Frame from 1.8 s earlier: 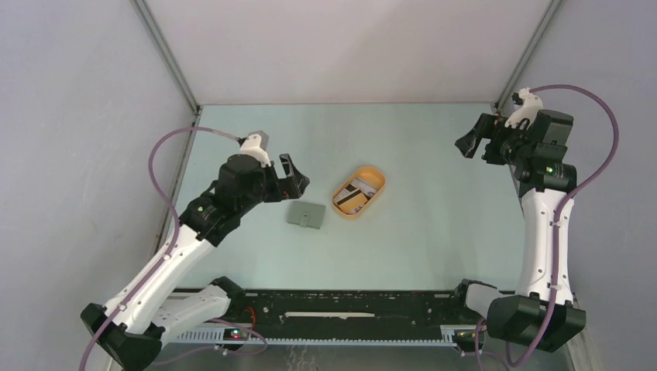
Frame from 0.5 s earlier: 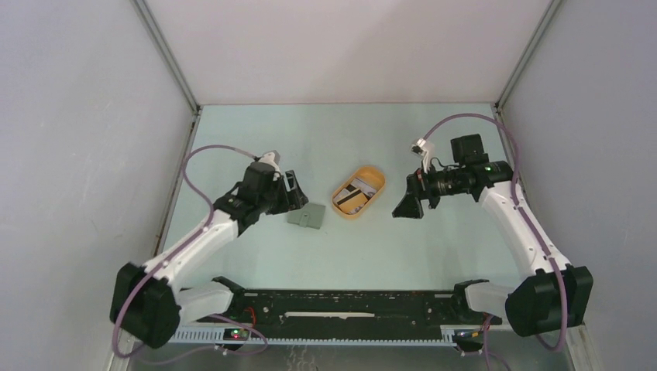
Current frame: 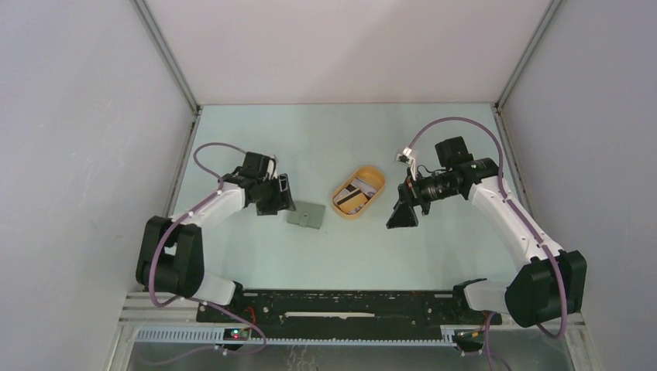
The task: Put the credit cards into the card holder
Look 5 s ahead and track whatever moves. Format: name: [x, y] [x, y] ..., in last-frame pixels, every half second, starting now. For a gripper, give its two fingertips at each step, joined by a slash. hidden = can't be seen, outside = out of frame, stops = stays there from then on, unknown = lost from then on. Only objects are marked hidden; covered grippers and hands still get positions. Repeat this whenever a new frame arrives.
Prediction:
green card holder: [306, 214] [306, 214] [309, 214] [311, 213] [316, 213] [323, 222] [327, 231] [329, 234] [330, 236] [334, 237] [338, 238]
robot's left gripper: [278, 213]/[294, 209] [284, 218]/[295, 214] [292, 214]/[297, 212] [296, 212]/[302, 209] [301, 214]/[305, 211] [307, 220]/[307, 220] [317, 232]/[317, 232] [319, 237]/[319, 237] [319, 239]/[319, 239] [318, 241]/[318, 241] [316, 245]/[320, 240]
robot's right gripper: [387, 225]/[394, 210] [386, 225]/[393, 210] [386, 225]/[393, 211] [385, 226]/[390, 213] [379, 231]/[384, 219] [372, 229]/[377, 218] [337, 238]/[350, 228] [330, 242]/[340, 238] [333, 243]/[337, 241] [336, 240]/[336, 240] [343, 235]/[343, 235]

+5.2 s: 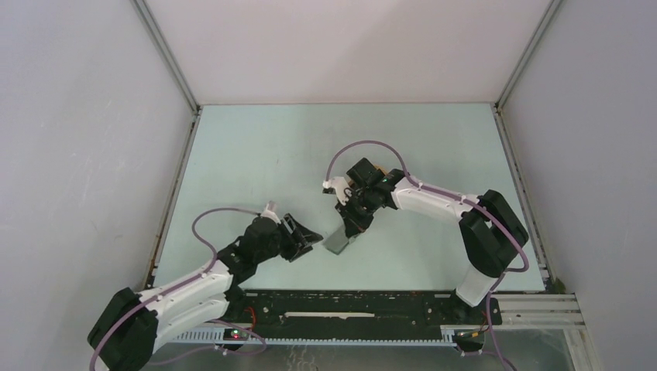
green card holder: [340, 238] [347, 238] [347, 238] [351, 238] [357, 240] [360, 246] [358, 245] [356, 248] stops
robot's left gripper: [312, 246]/[321, 237] [314, 237]/[332, 242] [323, 232]/[339, 238] [337, 236]/[337, 236] [337, 237]/[337, 237] [340, 240]/[340, 240] [338, 237]/[338, 237] [338, 238]/[338, 238] [336, 239]/[336, 239] [337, 241]/[337, 241] [338, 244]/[338, 244]
robot's right gripper: [348, 235]/[348, 235] [349, 233]/[349, 233] [348, 234]/[348, 234] [358, 237]/[358, 237] [381, 227]/[385, 222] [386, 223]/[392, 214] [379, 255]/[378, 250] [367, 259]/[366, 256] [373, 265]/[372, 261] [372, 264]/[370, 255] [361, 250]/[360, 240]

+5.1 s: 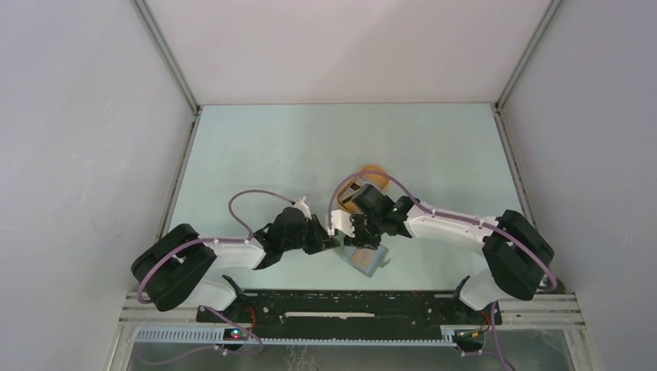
green card holder: [360, 252] [360, 252] [360, 252] [355, 248] [342, 241] [338, 237] [337, 235] [337, 235] [340, 235] [346, 236] [350, 237]
robot's left gripper: [338, 244]/[338, 244] [331, 249]/[339, 245] [334, 251]/[342, 246] [339, 247]/[339, 247] [321, 244]/[321, 244] [315, 240]/[315, 240] [319, 242]/[319, 242] [320, 243]/[320, 243] [324, 242]/[324, 242] [330, 241]/[330, 241] [332, 240]/[332, 240]
robot's right gripper: [358, 248]/[357, 238] [353, 241]/[354, 237] [356, 243]/[356, 239] [359, 242]/[359, 239] [354, 237]/[356, 233] [349, 238]/[360, 241] [344, 235]/[355, 239] [345, 232]/[358, 236] [343, 231]/[355, 237] [340, 232]/[351, 237] [335, 225]/[345, 230]

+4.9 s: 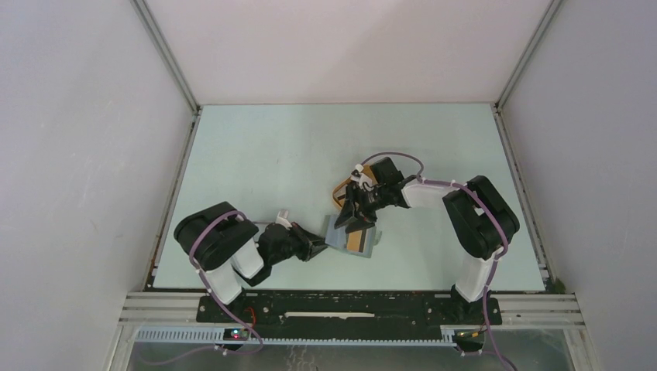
robot's left gripper: [332, 241]/[332, 241] [332, 240]/[332, 240] [328, 241]/[329, 237] [319, 233]/[321, 226] [308, 233]/[314, 229] [335, 230]/[337, 230] [333, 240]/[334, 239] [330, 240]/[333, 239] [324, 238]/[333, 235] [313, 233]/[322, 228] [314, 231]/[320, 228]
robot's right gripper: [335, 226]/[346, 231] [335, 225]/[345, 230] [341, 231]/[352, 233] [350, 230]/[362, 232] [359, 230]/[371, 234] [359, 230]/[371, 236] [355, 230]/[365, 236] [343, 232]/[351, 237] [337, 227]/[345, 231] [333, 228]/[341, 232] [338, 225]/[345, 227]

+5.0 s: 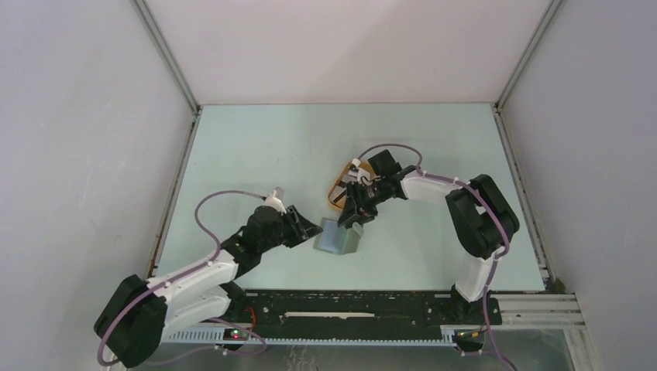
robot's left gripper: [314, 232]/[320, 229] [339, 234]/[342, 233] [351, 250]/[354, 249] [350, 237]/[353, 237] [334, 221]/[339, 220] [328, 215]/[333, 214] [287, 192]/[309, 189] [310, 210]/[325, 209] [320, 207]/[333, 205] [322, 210]/[334, 207] [323, 211]/[334, 208]
robot's right gripper: [339, 224]/[345, 226] [354, 223]/[358, 221] [359, 226]/[361, 224] [357, 241]/[358, 240] [358, 216]/[359, 215] [362, 185]/[362, 160] [349, 182]/[343, 164] [346, 188]/[341, 175] [348, 195]/[344, 182] [348, 198]/[344, 187] [348, 193]/[346, 189]

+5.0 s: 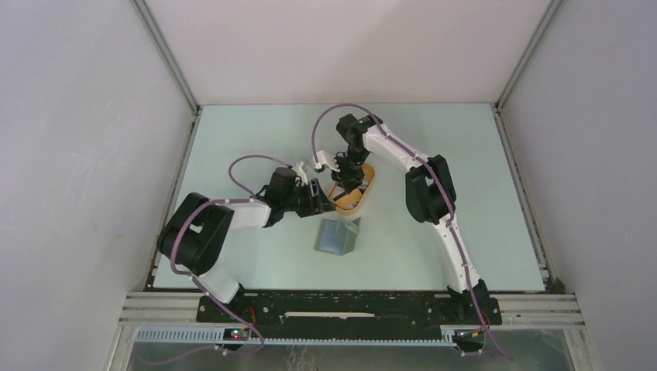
orange card with black stripe: [346, 195] [348, 191] [350, 186] [350, 179] [352, 177] [347, 171] [343, 173] [338, 185] [337, 206] [337, 217] [338, 219]
robot's left gripper: [323, 211]/[334, 208] [324, 206]/[335, 203] [320, 201]/[331, 198] [319, 199]/[330, 196] [318, 194]/[329, 190] [326, 189]/[334, 181] [333, 171]/[335, 168] [332, 177]/[332, 177] [332, 197]/[332, 197] [336, 207]/[336, 207] [337, 207]/[337, 207]
robot's right gripper: [348, 192]/[347, 189] [351, 183]/[351, 183] [354, 178]/[354, 178] [355, 172]/[355, 172] [358, 170]/[358, 170] [355, 164]/[355, 164] [349, 168]/[349, 168] [347, 171]/[349, 170] [342, 193]/[341, 189] [337, 198]/[337, 195] [338, 202]/[338, 201]

